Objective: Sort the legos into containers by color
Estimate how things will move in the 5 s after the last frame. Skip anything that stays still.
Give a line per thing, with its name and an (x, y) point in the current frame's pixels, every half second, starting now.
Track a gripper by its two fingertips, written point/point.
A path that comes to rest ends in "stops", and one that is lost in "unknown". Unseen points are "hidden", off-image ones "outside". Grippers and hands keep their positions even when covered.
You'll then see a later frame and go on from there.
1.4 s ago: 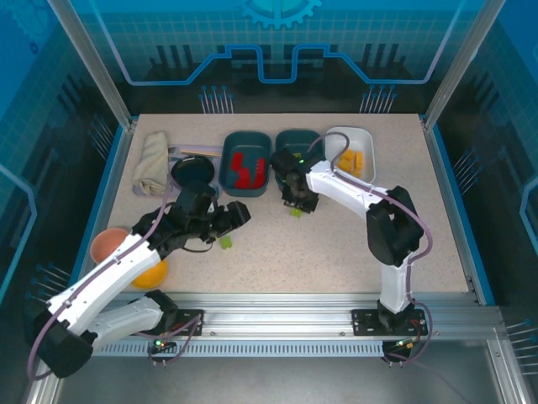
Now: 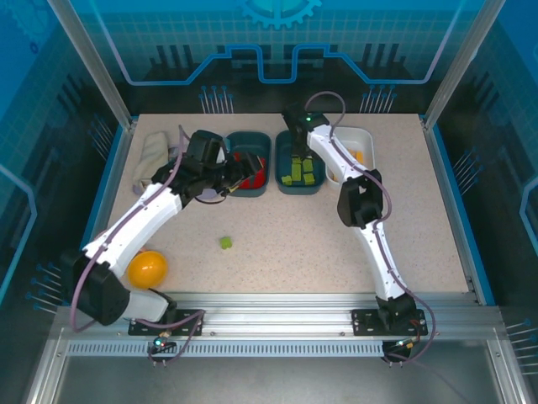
small green lego brick: (225, 242) hidden hidden (227, 243) hidden hidden hidden (282, 167) stops
robot's left gripper: (240, 181)/(259, 167) (177, 216)/(198, 201) (160, 244)/(180, 227) (162, 247)/(181, 231) (193, 233)/(211, 218) (237, 188)/(255, 175) (253, 166)/(272, 154) (252, 168)/(271, 156) (229, 187)/(249, 176) (213, 214)/(239, 201) (168, 199)/(199, 186)
robot's right gripper: (301, 155)/(318, 156) (226, 217)/(249, 204) (217, 255)/(239, 242) (223, 245)/(236, 239) (242, 216)/(251, 213) (286, 158)/(294, 160) (282, 162)/(290, 165) (279, 160)/(292, 165) (315, 168)/(332, 172) (339, 221)/(370, 222) (361, 195)/(394, 201)

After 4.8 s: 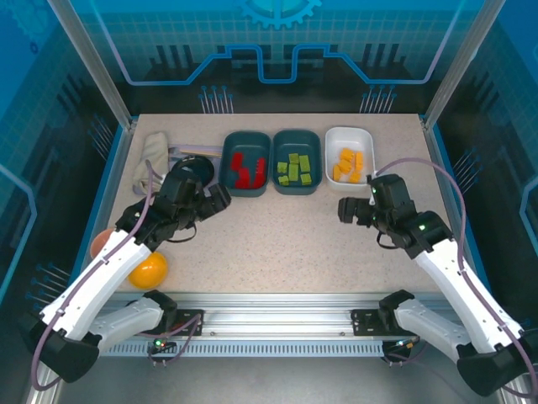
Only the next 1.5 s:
robot's left gripper: (196, 210)/(223, 196) (157, 208)/(190, 202) (164, 198)/(193, 193) (169, 193)/(197, 189)
robot's right gripper: (346, 206)/(379, 207) (356, 210)/(388, 210) (353, 195)/(382, 193) (350, 189)/(378, 186)

